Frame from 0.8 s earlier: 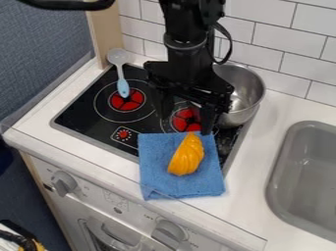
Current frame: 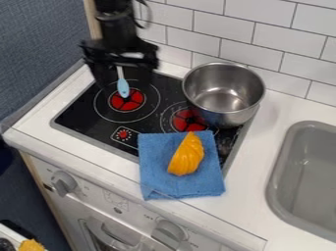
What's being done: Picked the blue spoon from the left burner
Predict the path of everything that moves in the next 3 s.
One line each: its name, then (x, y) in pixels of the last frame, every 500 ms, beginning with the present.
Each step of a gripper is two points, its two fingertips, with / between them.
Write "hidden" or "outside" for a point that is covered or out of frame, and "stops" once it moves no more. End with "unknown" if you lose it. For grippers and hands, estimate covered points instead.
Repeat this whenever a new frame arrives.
spoon with blue handle: (120, 72) (120, 72) (120, 72) (132, 71) (134, 74) (126, 92) (118, 111)
black robot gripper: (104, 90)/(144, 88) (108, 91)/(146, 91) (113, 93)/(148, 94) (125, 92)/(145, 93) (125, 100)/(140, 101) (105, 119)/(119, 123) (86, 139)/(98, 146)

